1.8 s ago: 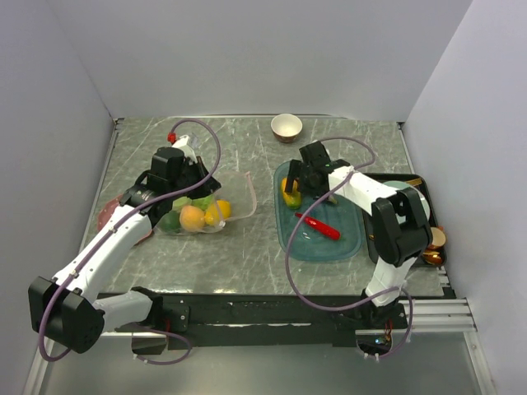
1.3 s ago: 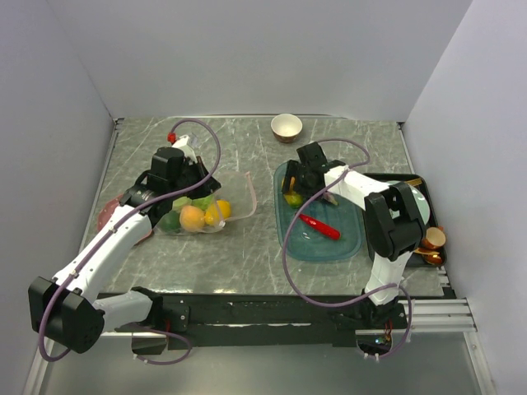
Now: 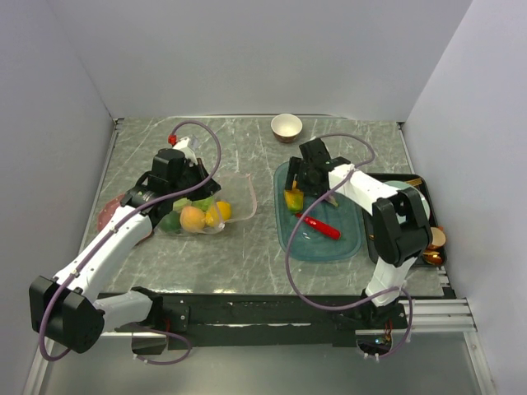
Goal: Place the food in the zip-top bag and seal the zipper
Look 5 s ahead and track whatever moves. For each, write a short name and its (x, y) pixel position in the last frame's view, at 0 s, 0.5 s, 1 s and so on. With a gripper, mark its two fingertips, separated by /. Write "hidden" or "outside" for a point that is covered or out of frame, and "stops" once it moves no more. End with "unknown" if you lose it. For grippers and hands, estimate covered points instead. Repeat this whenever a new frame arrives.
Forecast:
yellow-green mango: (294, 196) (294, 197) (293, 197) (294, 197) (290, 199) (272, 205) (251, 200) (241, 200) (234, 197) (230, 199) (227, 199)
robot's right gripper: (288, 190)/(310, 194) (287, 193)/(307, 197) (285, 197)/(305, 201) (286, 199)/(303, 203) (288, 193)/(304, 198) (265, 205)/(281, 207) (242, 202)/(258, 201) (233, 206)/(250, 206) (225, 199)/(241, 199) (216, 198)/(236, 200) (249, 183)/(275, 187)

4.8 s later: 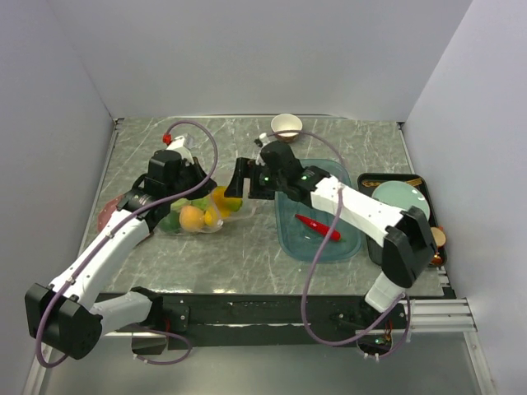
purple eggplant: hidden hidden (314, 187) (314, 187) (314, 186) (312, 187) (308, 189) (304, 191) (308, 191) (303, 184) (278, 189)
red chili pepper: (319, 227) (319, 227) (319, 227) (319, 227) (319, 232) (318, 236) (316, 238) stops
robot's right gripper: (226, 193)/(247, 195) (286, 187)/(312, 196) (303, 198)/(329, 205) (302, 185)/(327, 190) (301, 186)/(326, 188) (302, 179)/(326, 182) (298, 195)/(320, 198) (300, 195)/(316, 198) (304, 201)/(313, 203) (300, 194)/(309, 196) (277, 201)/(286, 200)

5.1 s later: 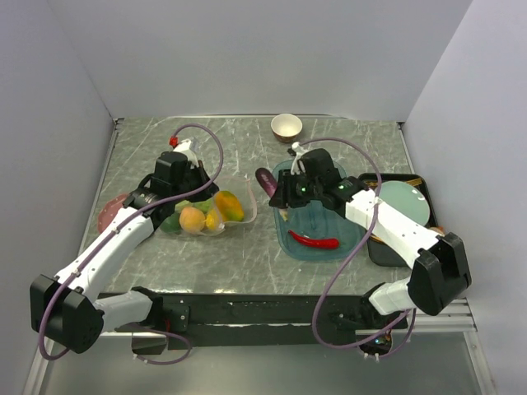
purple eggplant: (271, 191) (258, 202) (237, 208) (229, 202) (226, 203) (226, 208) (220, 210) (209, 211) stops
robot's right gripper: (271, 203)/(279, 202) (259, 216)/(267, 213) (239, 223)/(246, 219) (229, 213)/(237, 209) (224, 214)/(235, 207) (230, 213)/(245, 204) (233, 222)/(246, 214) (232, 223)/(234, 221) (231, 221)/(243, 215) (286, 204)/(310, 208) (305, 224)/(325, 237)

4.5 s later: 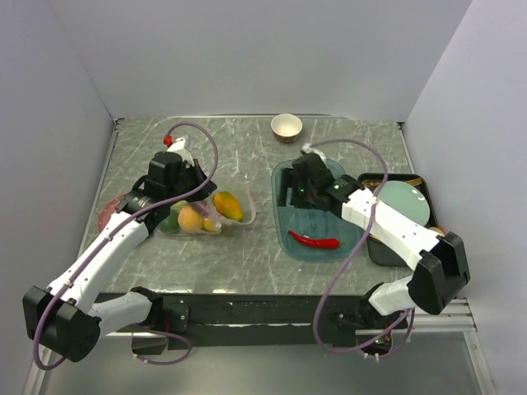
red chili pepper: (315, 241) (315, 241) (315, 241) (314, 241) (311, 231) (307, 211) (317, 207) (317, 207) (317, 206) (319, 205) (323, 207)
robot's right gripper: (280, 201)/(304, 203) (305, 224)/(326, 237) (308, 227)/(325, 243) (307, 232)/(323, 246) (313, 227)/(318, 231) (304, 204)/(317, 210) (294, 207)/(313, 214) (297, 214)/(311, 220) (305, 210)/(316, 216) (313, 216)/(317, 218) (319, 218)/(323, 219)

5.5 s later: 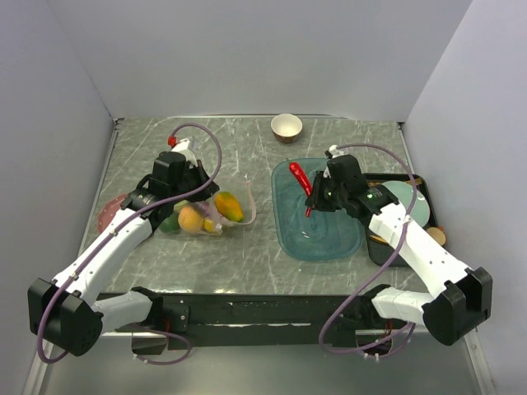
red chili pepper: (304, 184) (272, 202) (248, 209) (234, 200) (229, 194) (223, 195) (220, 197) (218, 203) (218, 203) (218, 203) (223, 205)
robot's left gripper: (218, 187)/(218, 187) (218, 187)/(218, 187) (218, 187)/(218, 187) (218, 187)/(218, 187) (218, 187)/(218, 187) (218, 187)/(218, 187) (217, 186)/(217, 186) (216, 186)/(216, 186) (216, 186)/(216, 186) (216, 186)/(216, 186) (232, 198)/(232, 198)
robot's right gripper: (307, 203)/(311, 203) (278, 219)/(283, 218) (259, 225)/(262, 223) (242, 212)/(246, 211) (234, 206)/(238, 204) (225, 207)/(229, 206) (224, 205)/(229, 205) (225, 197)/(248, 195) (248, 199)/(267, 200) (253, 206)/(253, 206) (243, 197)/(243, 197)

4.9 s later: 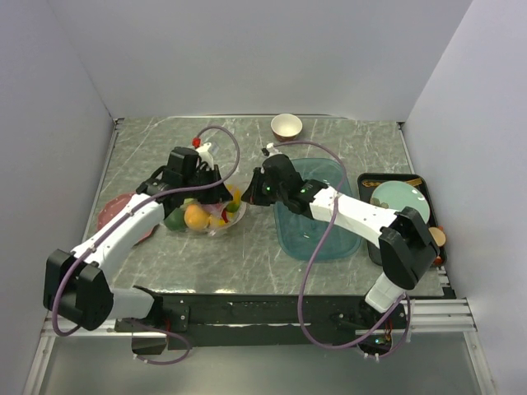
yellow-green mango: (232, 198) (232, 196) (233, 194) (235, 189) stops
red chili pepper: (222, 205) (224, 202) (224, 198) (222, 193) stops
orange peach: (197, 216) (201, 218) (202, 216) (205, 216) stops
yellow lemon: (217, 219) (221, 221) (222, 218) (225, 217) stops
robot's left gripper: (232, 197)/(232, 197) (239, 205)/(240, 205) (223, 195)/(242, 197) (208, 213)/(226, 205) (221, 235)/(230, 225) (226, 235)/(231, 224) (229, 232)/(232, 221) (231, 230)/(232, 226) (232, 227)/(232, 227) stops
robot's right gripper: (243, 198)/(243, 198) (243, 194)/(243, 194) (246, 190)/(246, 190) (251, 187)/(251, 187) (252, 186)/(252, 186) (253, 185)/(253, 185) (252, 186)/(252, 186) (252, 186)/(252, 186) (251, 186)/(252, 186) (266, 185)/(283, 192) (243, 193)/(263, 201)

